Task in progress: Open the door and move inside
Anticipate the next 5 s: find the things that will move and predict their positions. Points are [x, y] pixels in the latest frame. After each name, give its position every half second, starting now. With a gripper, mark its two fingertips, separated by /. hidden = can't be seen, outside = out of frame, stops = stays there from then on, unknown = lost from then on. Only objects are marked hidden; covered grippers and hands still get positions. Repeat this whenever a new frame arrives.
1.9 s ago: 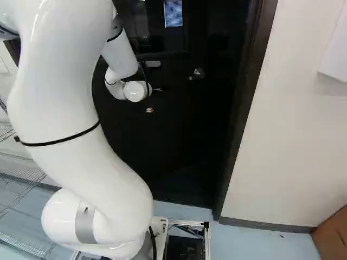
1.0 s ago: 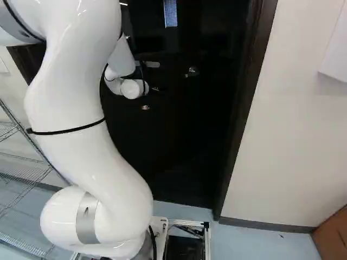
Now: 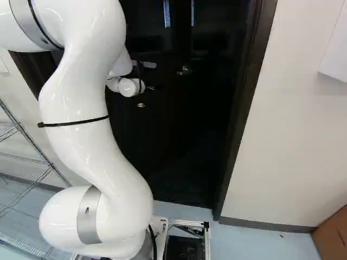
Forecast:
dark door with window and lever handle: [128, 81] [126, 80] [124, 79] [121, 78] [119, 78] [117, 77] [114, 76] [111, 76] [107, 75] [104, 75] [102, 74]
black robot gripper: [143, 83]/[158, 85] [141, 83]/[156, 85] [139, 82]/[154, 85] [136, 82]/[150, 84] [133, 82]/[147, 84] [130, 82]/[145, 84] [128, 81]/[142, 83] [125, 81]/[139, 83] [122, 81]/[136, 83] [119, 81]/[133, 83] [119, 81]/[132, 83]

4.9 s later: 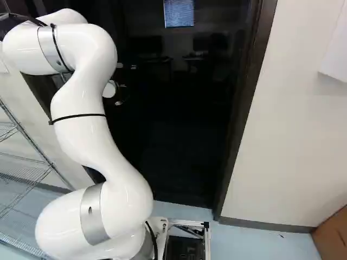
black robot gripper: [118, 81]/[132, 83] [120, 81]/[134, 83] [124, 82]/[139, 84] [129, 82]/[144, 84] [133, 83]/[149, 85] [138, 83]/[155, 86] [142, 84]/[159, 87] [144, 86]/[163, 88] [145, 87]/[165, 89] [145, 93]/[167, 95] [144, 98]/[168, 101]

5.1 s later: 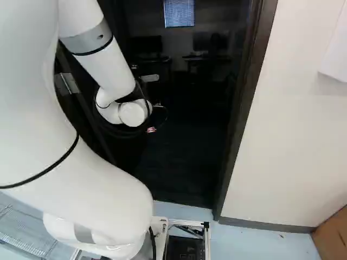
dark door with window and lever handle: [101, 74] [101, 74] [101, 74] [101, 74] [100, 75] [98, 77] [93, 81] [85, 88] [73, 99] [62, 110] [55, 121]
black robot gripper: [144, 99]/[169, 102] [143, 107]/[171, 110] [143, 115]/[172, 117] [142, 121]/[174, 123] stops

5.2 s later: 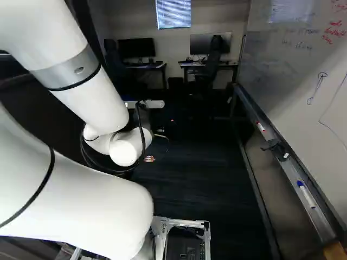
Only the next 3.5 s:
dark door with window and lever handle: [52, 125] [46, 134] [41, 143] [37, 152] [31, 164] [26, 179] [22, 203] [19, 225]

